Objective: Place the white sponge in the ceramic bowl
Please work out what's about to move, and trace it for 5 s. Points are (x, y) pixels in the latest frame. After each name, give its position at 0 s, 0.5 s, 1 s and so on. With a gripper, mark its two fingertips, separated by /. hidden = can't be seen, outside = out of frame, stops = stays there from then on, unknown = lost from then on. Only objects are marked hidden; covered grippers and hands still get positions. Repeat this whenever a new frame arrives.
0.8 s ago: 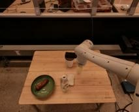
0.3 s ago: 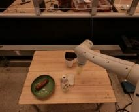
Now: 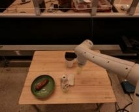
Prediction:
white patterned bottle: (65, 83) (65, 83) (65, 83) (65, 83) (65, 83) (64, 84) (61, 88) (59, 93) hidden hidden hidden
robot gripper: (79, 74)/(80, 71) (79, 74)/(80, 71) (79, 74)/(80, 71) (76, 74)/(77, 71) (73, 74)/(75, 71) (70, 74)/(73, 72) (65, 76)/(75, 74) (61, 79)/(78, 77) (61, 79)/(78, 77) (63, 82)/(76, 80) (64, 83)/(74, 82)

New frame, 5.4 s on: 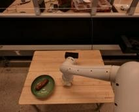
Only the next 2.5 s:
white sponge: (68, 81) (65, 81) (55, 82) (50, 86) (48, 88) (48, 88)
robot gripper: (64, 84)/(72, 83) (60, 84)/(68, 84) (50, 86)/(56, 83) (45, 90)/(52, 87) (43, 91)/(50, 88) (43, 91)/(51, 88)

